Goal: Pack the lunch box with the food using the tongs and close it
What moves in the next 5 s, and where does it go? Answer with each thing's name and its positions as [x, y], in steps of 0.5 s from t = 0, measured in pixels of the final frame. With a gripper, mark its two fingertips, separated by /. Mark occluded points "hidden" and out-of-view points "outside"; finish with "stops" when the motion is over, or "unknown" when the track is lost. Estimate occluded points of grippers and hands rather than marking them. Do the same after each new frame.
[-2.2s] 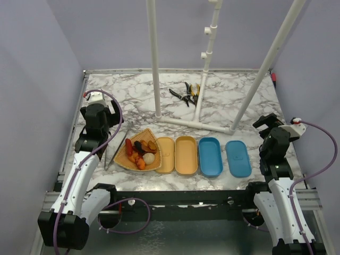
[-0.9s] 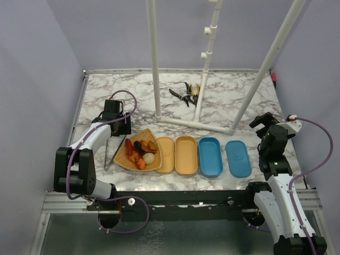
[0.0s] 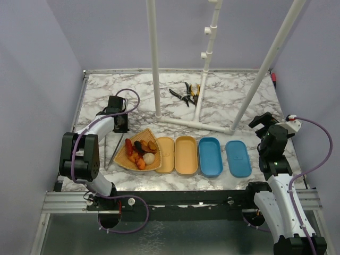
metal tongs: [112, 142] [114, 131] [117, 121] [118, 119] [118, 119] [118, 119] [118, 119] [118, 119] [118, 119] [118, 118] [117, 113]
robot's left gripper: [124, 131]/[125, 131] [121, 121]/[121, 121] [129, 110]/[129, 110] [126, 110]/[135, 111] [114, 119]/[128, 118] [108, 129]/[122, 126] [111, 129]/[124, 126] [111, 130]/[124, 128] [116, 129]/[123, 128] [114, 126]/[122, 125] [112, 123]/[120, 122]

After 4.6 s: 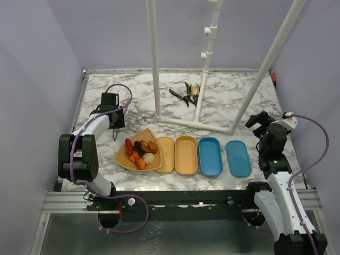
metal tongs: [118, 118] [116, 112] [115, 109] [117, 118] [119, 131] [120, 142] [120, 146] [121, 149] [122, 147] [138, 140] [160, 142]
red sausage: [129, 147] [129, 147] [129, 147] [129, 147] [129, 147] [129, 147] [129, 147] [129, 147] [128, 145] [150, 138] [176, 141]
robot's left gripper: [114, 126]/[122, 125] [112, 123]/[120, 122] [109, 115]/[117, 114] [115, 126]/[123, 125] [115, 139]/[122, 139] [115, 146]/[122, 146] [115, 153]/[121, 152] [117, 154]/[123, 153] [118, 154]/[123, 154] [127, 147]/[132, 147] [151, 147]/[155, 148]

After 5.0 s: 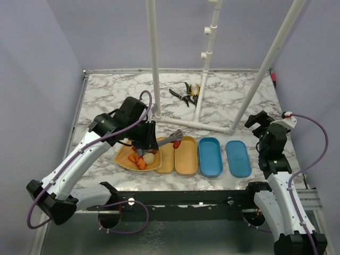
metal tongs: [161, 142] [168, 145] [175, 148] [176, 146] [173, 143] [171, 140] [152, 141] [146, 143] [141, 146] [142, 147] [143, 149]
red sausage: [177, 141] [183, 143] [189, 145] [191, 147] [192, 148] [193, 150] stops
robot's left gripper: [155, 148]/[158, 148] [165, 157]/[168, 157] [171, 155]/[175, 155] [171, 159]/[174, 159] [170, 160]/[175, 159] [170, 153]/[175, 153] [149, 147]/[154, 147] [137, 150]/[142, 150] [136, 152]/[141, 152] [137, 153]/[143, 153] [138, 155]/[144, 155]

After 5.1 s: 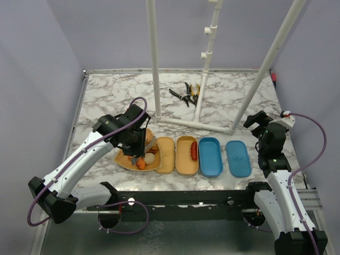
metal tongs: [143, 149] [141, 146] [139, 144] [136, 142] [133, 141] [130, 142] [129, 145] [130, 146] [129, 144] [127, 142] [125, 136]
black spiky sea cucumber: hidden hidden hidden hidden [139, 147] [139, 147] [139, 148] [139, 148] [139, 147] [138, 141] [138, 132]
robot's left gripper: [139, 156]/[145, 156] [138, 157]/[144, 157] [136, 158]/[142, 158] [134, 145]/[140, 145] [127, 147]/[133, 147] [125, 146]/[130, 146] [125, 151]/[132, 151] [126, 152]/[133, 152] [127, 150]/[132, 150] [124, 144]/[128, 144] [122, 138]/[125, 138]

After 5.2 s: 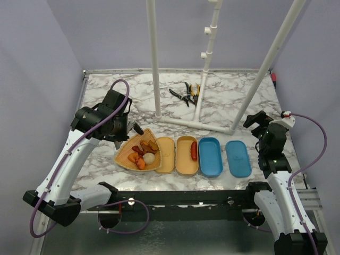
metal tongs: [125, 134] [139, 134] [157, 141] [169, 146] [171, 145] [172, 144] [175, 142] [161, 136] [136, 138] [137, 144] [136, 147]
black spiky sea cucumber: [138, 129] [156, 131] [176, 143] [188, 151] stops
robot's left gripper: [122, 138]/[126, 138] [138, 140]/[141, 141] [156, 144]/[159, 145] [162, 151]/[165, 153] [165, 148]/[167, 150] [166, 147]/[169, 149] [166, 145]/[171, 148] [144, 133]/[151, 135] [129, 143]/[136, 144] [131, 150]/[138, 150] [132, 152]/[137, 152]

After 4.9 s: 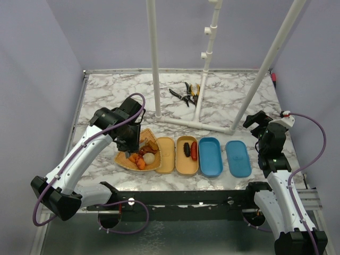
metal tongs: [137, 147] [136, 147] [133, 140] [138, 132] [156, 136] [165, 138] [170, 148] [170, 146] stops
brown meat piece: [149, 149] [148, 148] [146, 140] [152, 131] [171, 137] [183, 143] [185, 154] [185, 152] [184, 151] [182, 152] [181, 152]
robot's left gripper: [132, 152]/[137, 152] [134, 151]/[136, 151] [132, 144]/[133, 144] [132, 137]/[134, 137] [153, 140]/[155, 141] [159, 147]/[160, 148] [164, 152]/[165, 153] [163, 149]/[165, 151] [163, 149]/[165, 150] [161, 146]/[164, 149] [162, 145]/[166, 149]

